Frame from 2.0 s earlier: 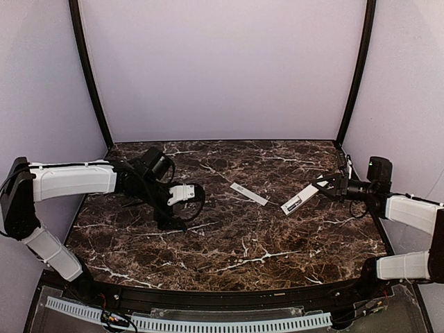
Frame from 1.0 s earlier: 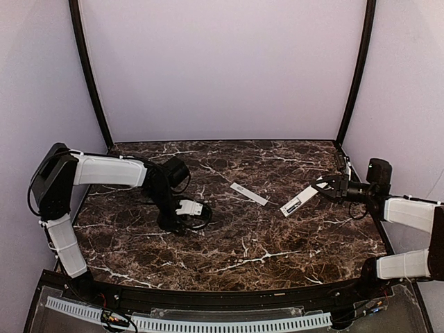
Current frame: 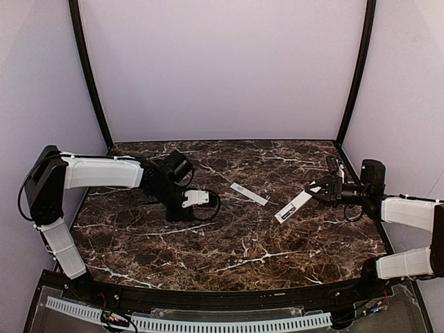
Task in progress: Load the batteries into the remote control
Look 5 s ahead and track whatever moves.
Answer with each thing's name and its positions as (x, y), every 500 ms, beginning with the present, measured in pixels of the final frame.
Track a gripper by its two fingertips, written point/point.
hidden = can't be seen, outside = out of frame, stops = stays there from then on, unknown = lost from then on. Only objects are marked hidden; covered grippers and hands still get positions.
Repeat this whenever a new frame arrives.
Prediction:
white remote control: (296, 202) (277, 204) (261, 207) (250, 210) (250, 207) (250, 207) (250, 207) (244, 217) (237, 226) (233, 231) (231, 233)
small dark battery: hidden hidden hidden hidden hidden hidden hidden (234, 231) (230, 239) (226, 246) (224, 249)
robot's left gripper: (193, 218)/(193, 221) (201, 172)/(203, 174) (230, 196)/(232, 198) (243, 203)/(245, 206) (244, 208)/(246, 210) (242, 210)/(244, 213) (233, 207)/(243, 219) (225, 205)/(230, 229) (223, 227)/(220, 242) (229, 236)/(226, 246) (229, 236)/(227, 244)
robot's right gripper: (306, 189)/(306, 191) (286, 189)/(287, 191) (264, 194)/(265, 196) (255, 194)/(256, 196) (255, 192)/(256, 194) (255, 192)/(256, 194) (255, 192)/(256, 194) (251, 199)/(252, 201) (236, 211)/(237, 213) (233, 215)/(234, 217) (230, 216)/(232, 217)

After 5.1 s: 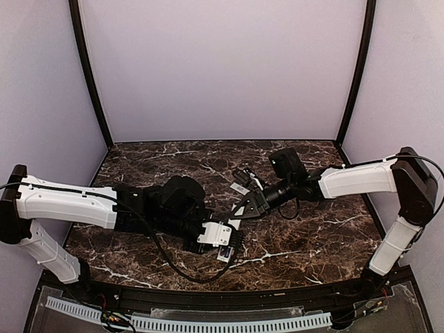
white remote control: (231, 233) (231, 233) (232, 236) (235, 238) (236, 238) (239, 235) (244, 223) (248, 214) (251, 210) (266, 202) (292, 191)
small dark battery: (224, 249) (224, 249) (226, 251) (229, 253) (230, 255) hidden (238, 235) (240, 227) (242, 223) (255, 214) (282, 200)
robot's left gripper: (228, 236)/(226, 243) (226, 239)/(225, 244) (227, 241)/(226, 247) (230, 245)/(229, 249) (232, 246)/(231, 249) (229, 240)/(228, 244) (211, 187)/(218, 214) (232, 211)/(238, 233) (238, 209)/(245, 224) (229, 188)/(241, 207) (233, 168)/(253, 182)
robot's right gripper: (230, 217)/(232, 218) (230, 217)/(231, 218) (231, 220)/(233, 220) (233, 222)/(235, 223) (234, 222)/(237, 223) (238, 220)/(240, 221) (247, 206)/(248, 206) (251, 196)/(252, 195) (253, 193)/(254, 192) (273, 187)/(274, 187) (301, 178)/(302, 180)

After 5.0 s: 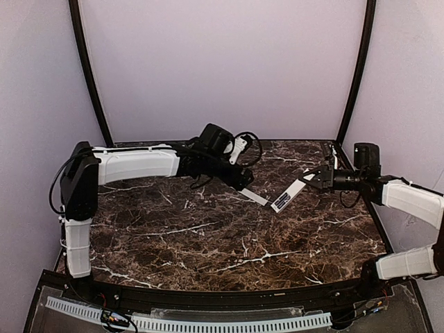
white remote control: (292, 191) (295, 195) (294, 197) (293, 200) (283, 208) (274, 215) (270, 218) (257, 229) (247, 234) (241, 231) (237, 231)
white battery cover: (249, 194) (249, 194) (245, 197) (234, 203) (234, 203) (233, 203) (229, 203) (217, 209) (211, 217) stops
small dark battery: (282, 200) (284, 204) (284, 207) (283, 209) (273, 217) (264, 225) (260, 229) (248, 239) (237, 243) (230, 240) (226, 239)
robot's left gripper: (232, 165)/(253, 180) (239, 172)/(260, 185) (242, 184)/(258, 197) (215, 206)/(227, 221) (209, 200)/(225, 213) (230, 186)/(249, 200) (222, 202)/(230, 208) (203, 212)/(208, 218) (194, 220)/(198, 230) (201, 204)/(213, 228) (224, 215)/(237, 231)
robot's right gripper: (299, 177)/(301, 179) (302, 181)/(304, 182) (302, 183)/(304, 185) (301, 186)/(302, 188) (290, 197)/(291, 199) (278, 201)/(280, 203) (276, 203)/(278, 205) (261, 215)/(264, 217) (251, 220)/(253, 222) (246, 217)/(249, 219) (242, 217)/(244, 219)

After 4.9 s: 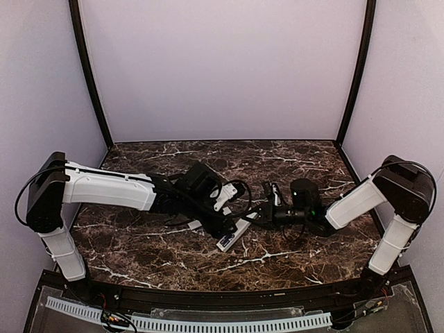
white remote control: (237, 231) (236, 230) (234, 230) (228, 230) (224, 235) (221, 240) stops
white battery cover: (210, 218) (210, 218) (210, 218) (210, 218) (210, 218) (210, 218) (210, 218) (210, 218) (210, 216) (214, 213) (218, 209)
small dark battery: (226, 239) (225, 239) hidden hidden hidden (207, 239) stops
robot's left gripper: (223, 213)/(236, 230) (229, 221)/(240, 234) (233, 227)/(238, 234) (225, 230)/(228, 238) (216, 241)/(217, 249) (216, 230)/(219, 245) (178, 201)/(188, 208) (178, 210)/(187, 216) (181, 217)/(190, 223) (185, 218)/(192, 224) (186, 219)/(193, 225)
robot's right gripper: (242, 216)/(245, 219) (242, 216)/(245, 218) (243, 213)/(246, 216) (265, 195)/(275, 202) (282, 190)/(297, 192) (271, 187)/(285, 186) (251, 193)/(260, 194) (238, 198)/(245, 200) (232, 199)/(237, 201) (229, 201)/(234, 203) (229, 202)/(235, 205)

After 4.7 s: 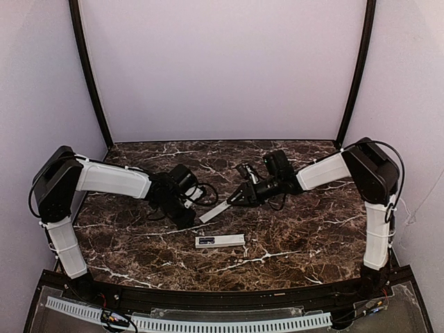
white battery cover: (218, 210) (219, 209) (219, 209) (219, 209) (219, 209) (222, 207) (223, 206) (224, 204) stops
robot's left gripper: (185, 219)/(192, 225) (189, 217)/(197, 224) (198, 208)/(206, 215) (198, 210)/(205, 217) (197, 211)/(204, 217) (195, 215)/(201, 221) (194, 216)/(202, 223) (205, 207)/(212, 213) (202, 210)/(209, 215) stops
robot's right gripper: (228, 202)/(233, 204) (234, 198)/(240, 201) (237, 195)/(242, 198) (236, 195)/(241, 197) (235, 193)/(241, 196) (234, 194)/(240, 197) (234, 196)/(240, 199) (239, 192)/(245, 196) (238, 189)/(244, 192) (235, 188)/(240, 191) (234, 189)/(235, 190)

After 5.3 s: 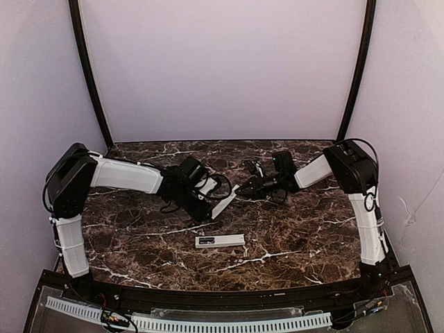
white battery cover: (225, 202) (226, 195) (227, 190) (220, 213) (214, 235) (216, 238) (217, 239) (219, 237) stops
robot's left gripper: (200, 207)/(211, 217) (207, 190)/(220, 204) (217, 194)/(222, 201) (206, 203)/(210, 211) (203, 235)/(204, 243) (206, 236)/(206, 245) (208, 238)/(208, 246) (210, 236)/(211, 245) stops
robot's right gripper: (236, 193)/(236, 193) (241, 186)/(241, 186) (238, 183)/(238, 183) (244, 189)/(246, 193) (257, 215)/(261, 215) (253, 222)/(256, 223) (246, 229)/(250, 230) (241, 231)/(247, 231) (240, 233)/(246, 233) (242, 232)/(247, 229) (244, 229)/(248, 219)

